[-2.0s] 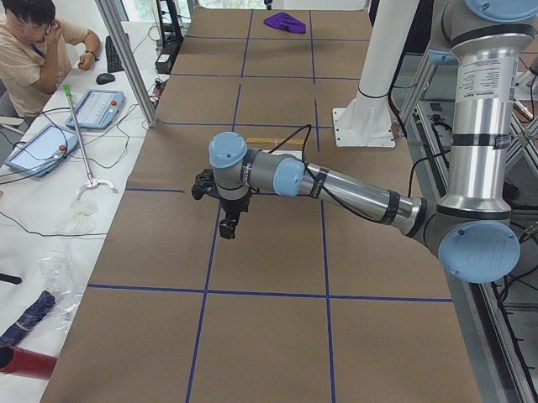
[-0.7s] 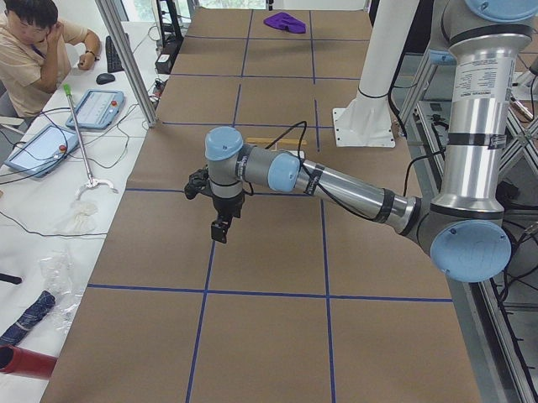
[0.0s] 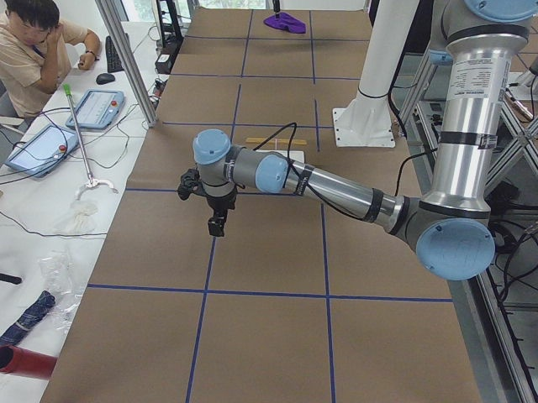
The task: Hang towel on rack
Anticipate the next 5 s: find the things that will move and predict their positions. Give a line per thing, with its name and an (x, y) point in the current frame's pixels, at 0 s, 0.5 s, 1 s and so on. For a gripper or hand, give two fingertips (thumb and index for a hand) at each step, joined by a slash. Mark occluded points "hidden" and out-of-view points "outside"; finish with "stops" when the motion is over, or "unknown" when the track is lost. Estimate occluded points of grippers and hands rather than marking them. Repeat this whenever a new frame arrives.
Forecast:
purple towel: (285, 23) (285, 23) (285, 23) (282, 28) (274, 38) (267, 49) (263, 64) (272, 84) (277, 97) stops
hand on the left: (53, 29)/(59, 23) (53, 30)/(59, 23) (70, 45)/(77, 45) (84, 57)/(92, 61) (92, 63)/(100, 67) (100, 69)/(109, 73) (104, 73)/(114, 76) stops
robot's left gripper: (221, 235)/(231, 210) (219, 231)/(231, 207) (219, 230)/(231, 206) (220, 231)/(231, 206) (220, 229)/(231, 205) (226, 207)/(238, 183) (241, 151)/(243, 127) (253, 119)/(251, 97) (271, 104)/(262, 85) (277, 100)/(266, 83) (277, 97)/(270, 86)
robot's right gripper: (278, 19)/(276, 13) (283, 28)/(282, 22) (286, 29)/(286, 24) (287, 28)/(287, 28) (284, 24)/(284, 24) (276, 19)/(276, 19) (269, 40)/(269, 40) (279, 61)/(279, 61) (279, 70)/(279, 70) stops

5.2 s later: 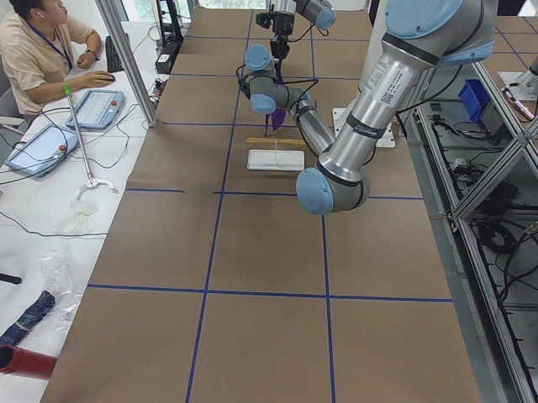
purple towel: (276, 101) (275, 101) (274, 105) (275, 117) hidden hidden hidden (272, 149) stops
hand on the left: (105, 73)/(115, 76) (105, 73)/(115, 76) (101, 70)/(110, 74) (89, 62)/(96, 65) (85, 60)/(92, 62) (86, 61)/(93, 64) (73, 48)/(74, 50) (55, 28)/(46, 29) (50, 23)/(39, 24) stops
robot's left gripper: (275, 94)/(272, 89) (274, 91)/(273, 91) (276, 97)/(275, 96) (279, 111)/(280, 110) (275, 127)/(275, 126) (272, 139)/(273, 139) (268, 156)/(271, 149) (252, 167)/(261, 147) (217, 210)/(232, 192) (194, 257)/(213, 236) (200, 265)/(215, 240)
robot's right gripper: (278, 72)/(278, 72) (278, 71)/(279, 71) (278, 56)/(286, 60) (280, 44)/(288, 49) (279, 44)/(287, 48) (278, 44)/(287, 48) (277, 43)/(286, 48) (270, 37)/(280, 41) (263, 23)/(271, 23) (264, 15)/(266, 10) (273, 5)/outside

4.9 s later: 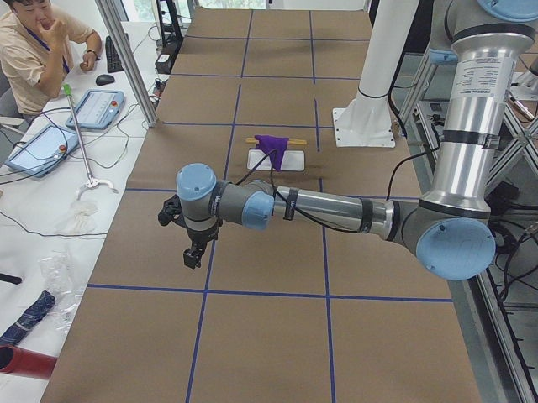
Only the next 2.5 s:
hand on the left: (50, 25)/(39, 24) (53, 27)/(46, 27) (56, 29)/(52, 29) (58, 29)/(54, 28) (57, 28)/(53, 22) (56, 27)/(52, 18)
robot's left gripper: (198, 265)/(214, 240) (213, 274)/(224, 247) (216, 275)/(227, 248) (224, 268)/(234, 240) (231, 265)/(240, 238) (242, 277)/(250, 249)
robot's right gripper: (271, 5)/outside (277, 7)/(275, 0) (279, 12)/(278, 5) (280, 14)/(280, 7) stops

